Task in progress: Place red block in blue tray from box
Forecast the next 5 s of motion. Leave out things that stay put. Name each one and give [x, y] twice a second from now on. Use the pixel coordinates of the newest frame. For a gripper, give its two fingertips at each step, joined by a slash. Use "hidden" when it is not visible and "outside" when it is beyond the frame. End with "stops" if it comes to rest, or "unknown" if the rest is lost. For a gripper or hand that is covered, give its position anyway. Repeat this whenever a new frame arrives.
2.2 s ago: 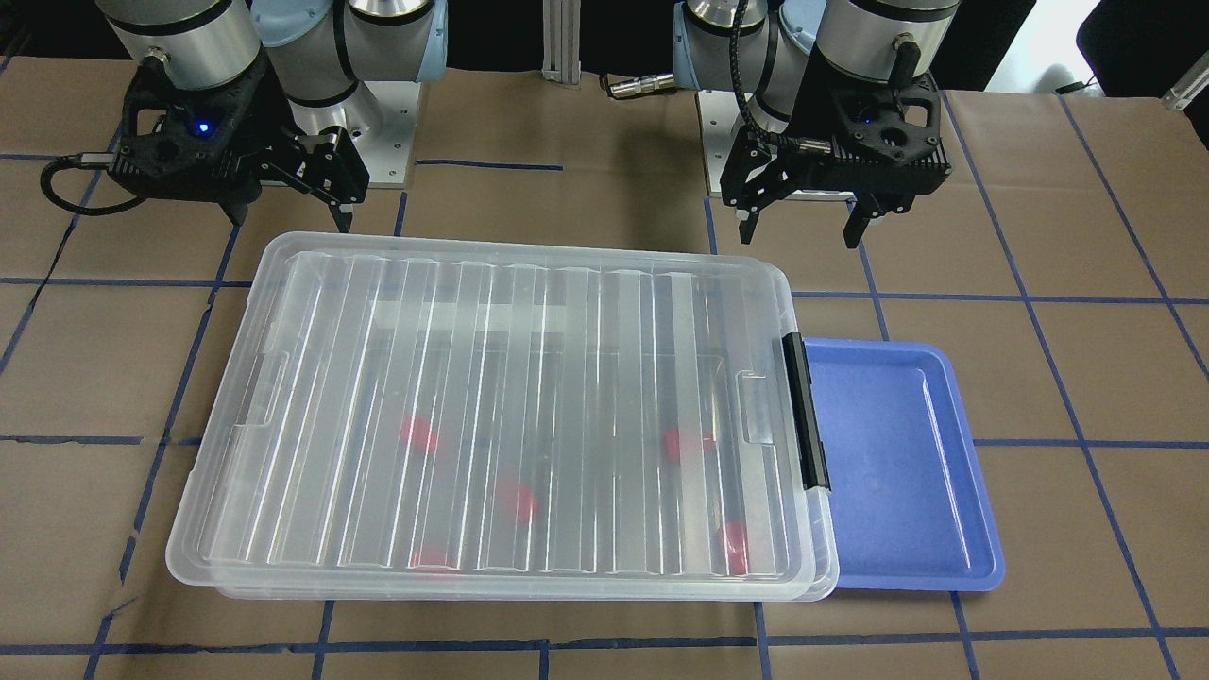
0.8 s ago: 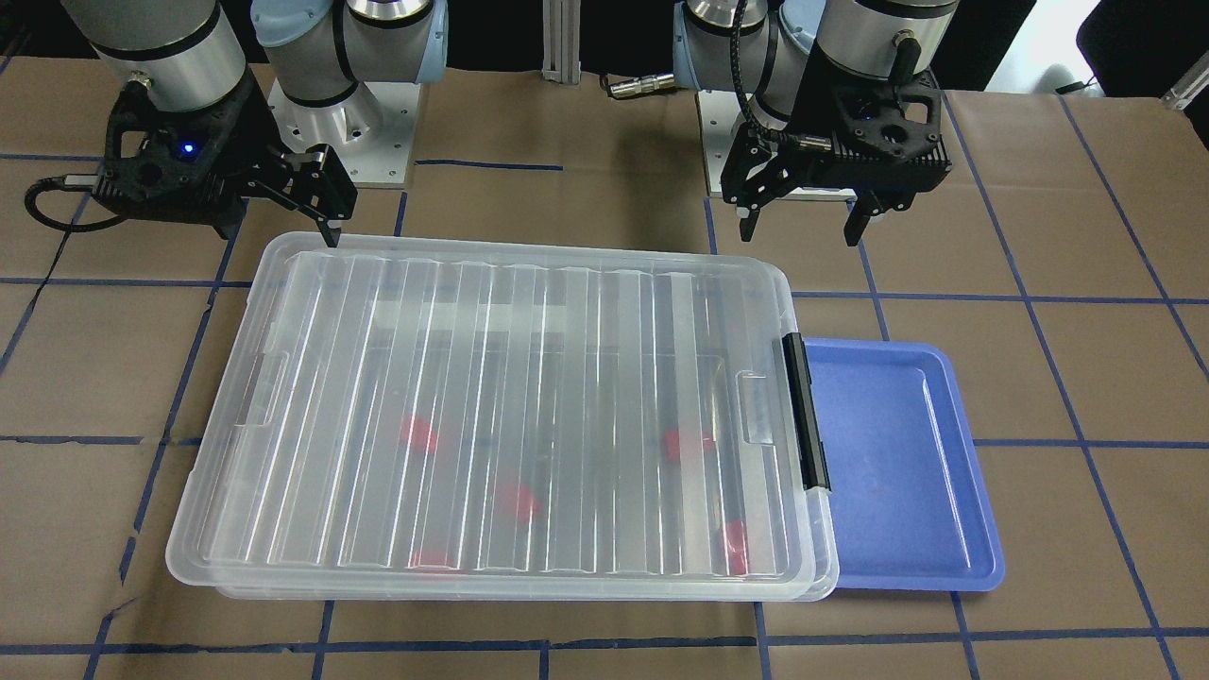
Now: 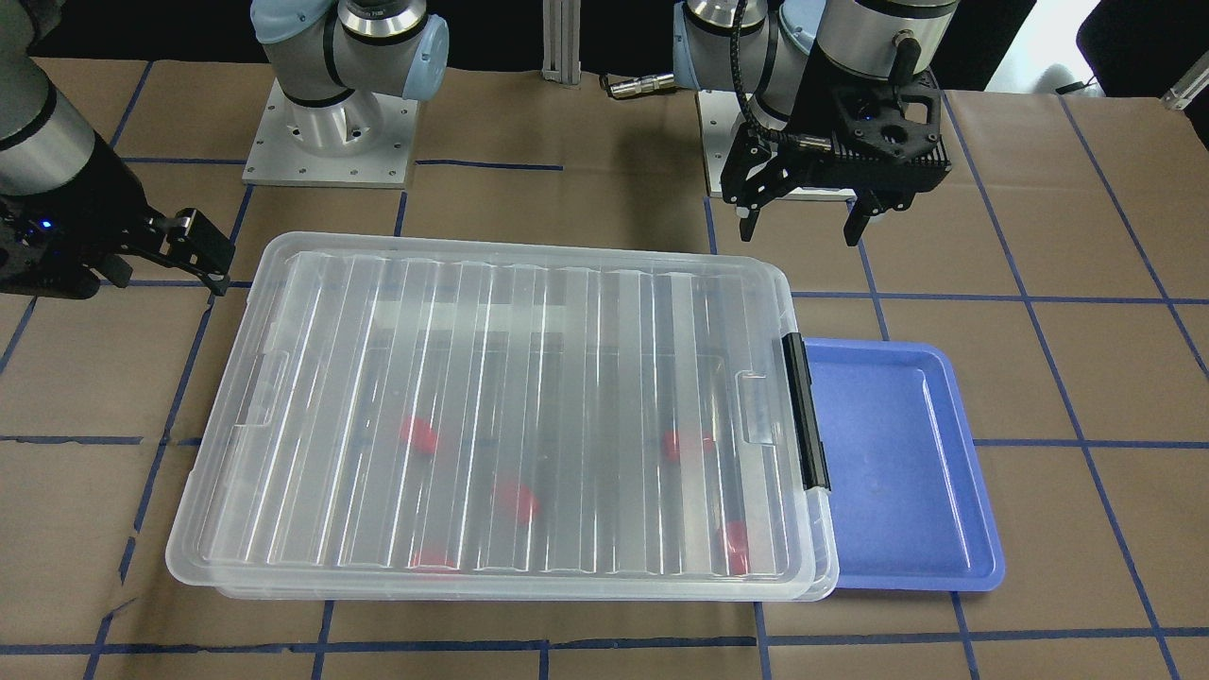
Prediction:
clear plastic box lid: [514, 412] [514, 412] [491, 412] [468, 412] [432, 411] [367, 406] [302, 402] [276, 400] stops
robot's left gripper: [844, 240]/[748, 235] [844, 240]/[748, 235] [844, 240]/[748, 235] [843, 240]/[748, 235] [843, 240]/[748, 235] [842, 240]/[747, 234] [831, 268]/[740, 240] [791, 299]/[730, 239] [760, 335]/[738, 262] [720, 420]/[713, 347] [697, 476]/[691, 410]
robot's right gripper: [223, 285]/[133, 277] [248, 317]/[165, 310] [256, 347]/[175, 341] [245, 358]/[161, 356] [181, 359]/[94, 358] [105, 351]/[16, 348] [35, 334]/outside [9, 319]/outside [49, 278]/outside [212, 244]/[117, 223] [322, 229]/[227, 211]

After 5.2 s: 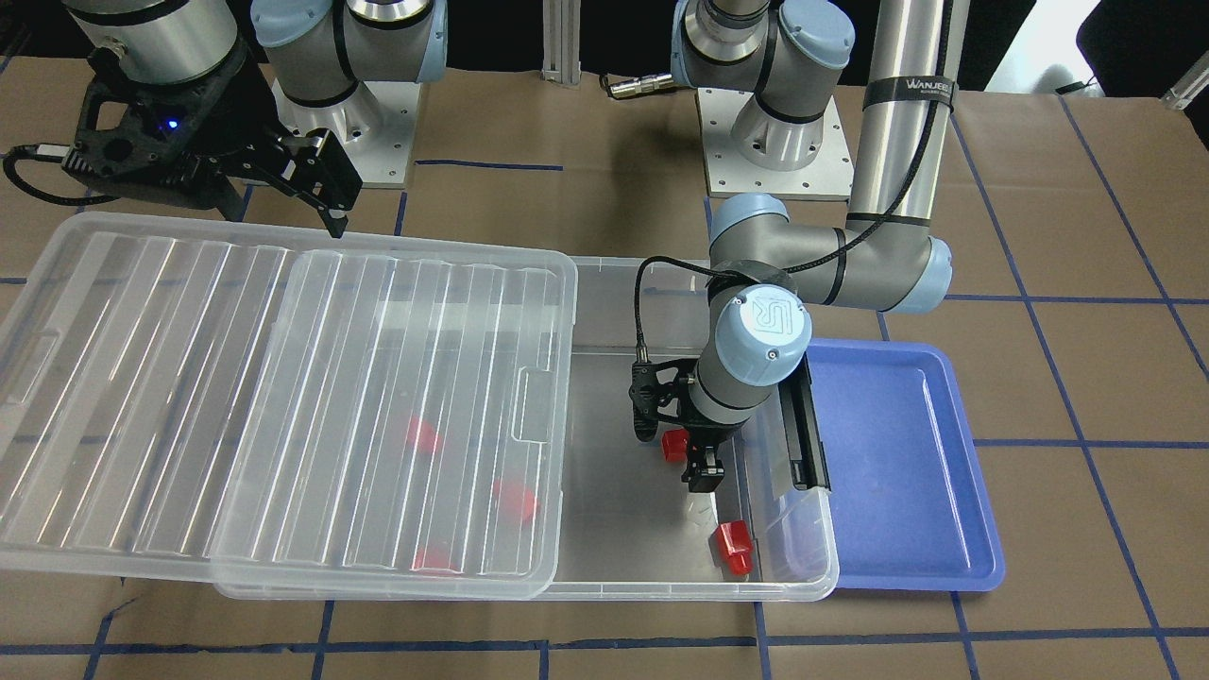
clear plastic box lid: [276, 400] [276, 400] [276, 400] [276, 400] [276, 400] [276, 400] [276, 400] [285, 401] [319, 403] [354, 406] [401, 408]
red block: [686, 446] [707, 413] [727, 380] [820, 362] [908, 362] [893, 386] [878, 409] [867, 427] stops
robot's left gripper: [688, 477]/[684, 415] [681, 465]/[679, 433] [707, 418]/[703, 392] [822, 373]/[814, 345] [909, 385]/[903, 359] [876, 426]/[871, 403] [864, 441]/[859, 413] [882, 433]/[867, 371] [913, 354]/[896, 282] [917, 280]/[892, 206] [870, 268]/[812, 206]
robot's right gripper: [336, 229]/[240, 213] [341, 234]/[245, 219] [338, 238]/[242, 225] [233, 263]/[130, 255] [25, 288]/outside outside outside outside [26, 358]/outside [73, 350]/outside [126, 342]/[47, 325]

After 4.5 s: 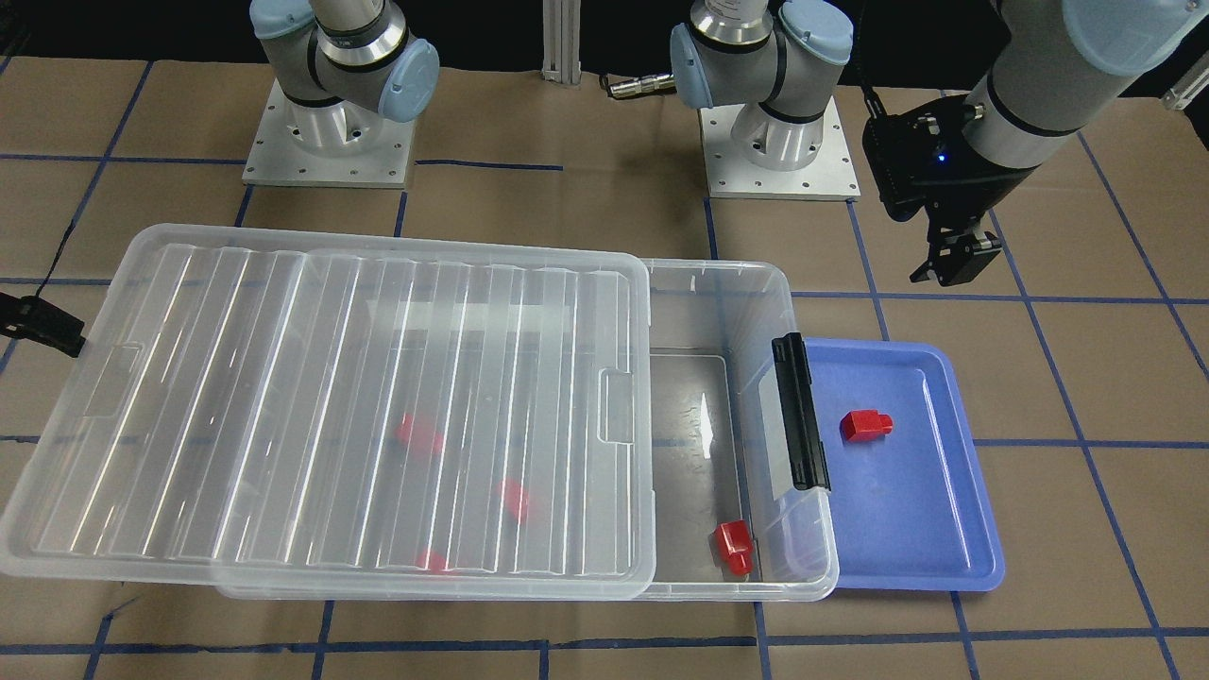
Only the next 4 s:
clear plastic box lid: [357, 406] [405, 408] [452, 410] [494, 412] [503, 413] stops
robot's left gripper: [913, 278]/[885, 204] [869, 268]/[806, 208] [840, 254]/[750, 226] [833, 246]/[741, 233] [832, 240]/[740, 228] stops
robot's right gripper: [78, 349]/outside [131, 341]/[52, 325] [181, 346]/[103, 330] [218, 349]/[139, 335] [223, 351]/[145, 339] [189, 321]/[99, 308] [296, 265]/[201, 252] [332, 234]/[238, 221] [344, 218]/[249, 206]

